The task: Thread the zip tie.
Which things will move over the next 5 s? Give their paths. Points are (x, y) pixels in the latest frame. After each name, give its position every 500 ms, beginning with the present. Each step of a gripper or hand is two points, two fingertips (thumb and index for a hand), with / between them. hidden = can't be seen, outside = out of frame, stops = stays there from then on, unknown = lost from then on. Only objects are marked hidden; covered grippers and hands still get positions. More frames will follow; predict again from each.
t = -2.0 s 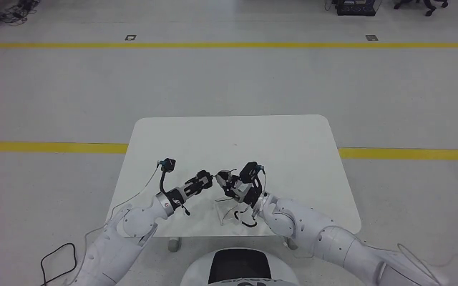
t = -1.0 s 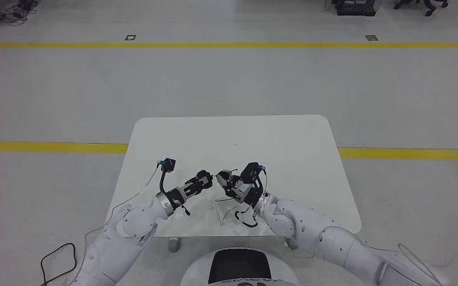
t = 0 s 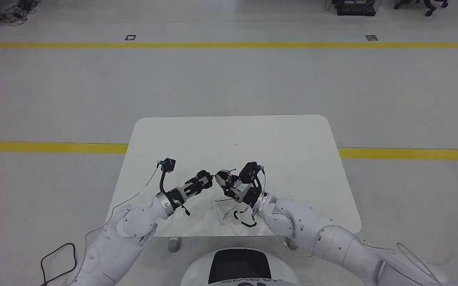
robot's right gripper: (215, 175)/(216, 175) (216, 175)/(216, 175) (216, 174)/(216, 174) (215, 174)/(215, 174) (214, 175)/(215, 175) (214, 175)/(214, 175) (214, 175)/(214, 175) (212, 177)/(218, 171) (217, 175)/(223, 169) (221, 171)/(221, 171) (218, 173)/(218, 173)

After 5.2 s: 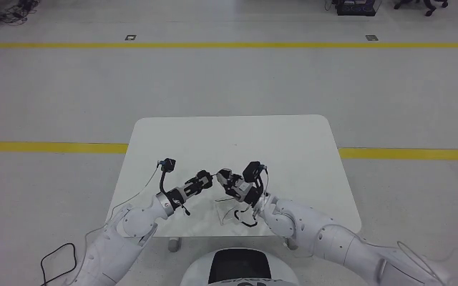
black zip tie: (223, 173) (223, 172) (220, 172) (210, 157) (195, 142) (189, 138) (193, 143) (198, 147) (210, 156) (221, 176) (223, 178)
robot's left gripper: (210, 176)/(210, 176) (210, 176)/(210, 176) (209, 174)/(209, 174) (200, 161)/(200, 161) (194, 153)/(194, 153) (187, 151)/(187, 151) (189, 153)/(189, 153) (204, 163)/(204, 163) (219, 171)/(218, 171) (221, 186)/(221, 186) (223, 190)/(223, 189)
robot's right gripper: (217, 174)/(217, 173) (217, 182)/(233, 164) (224, 186)/(244, 163) (237, 172)/(251, 161) (242, 162)/(251, 160) (275, 146)/(259, 167) (271, 159)/(252, 178) (273, 164)/(246, 189) (268, 166)/(242, 192) (265, 169)/(237, 199) (264, 170)/(234, 200)

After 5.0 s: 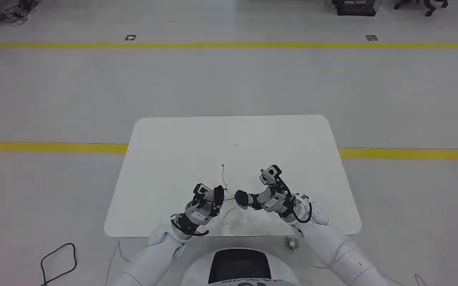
black zip tie: (223, 178) (226, 179) (227, 179) (227, 180) (227, 184) (227, 188) (230, 190) (232, 191) (235, 190) stops
robot's right gripper: (264, 170)/(234, 200) (245, 180)/(232, 195) (239, 183)/(229, 195) (231, 190)/(228, 193) (230, 191)/(229, 192) (235, 189)/(235, 190) (238, 189)/(238, 189) (241, 189)/(241, 189) (245, 188)/(245, 188) (247, 187)/(247, 187) (249, 186)/(249, 187)

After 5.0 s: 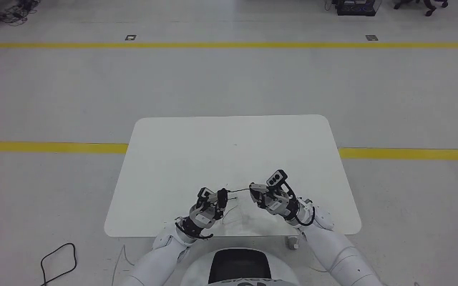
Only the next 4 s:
black zip tie: (238, 190) (239, 190) (235, 196) (235, 198) (234, 201) (233, 201) (229, 198) (223, 195) (217, 193)
robot's left gripper: (227, 192)/(226, 192) (227, 192)/(226, 192) (227, 192)/(226, 192) (227, 192)/(226, 192) (227, 192)/(226, 192) (227, 192)/(227, 192) (218, 185)/(218, 184) (205, 182)/(204, 182) (205, 182)/(204, 182)
robot's right gripper: (249, 186)/(249, 187) (250, 186)/(250, 186) (240, 196)/(240, 196) (234, 204)/(234, 204) (236, 202)/(236, 203) (250, 185)/(240, 205) (279, 173)/(265, 191) (278, 178)/(267, 195) (278, 178)/(267, 195)

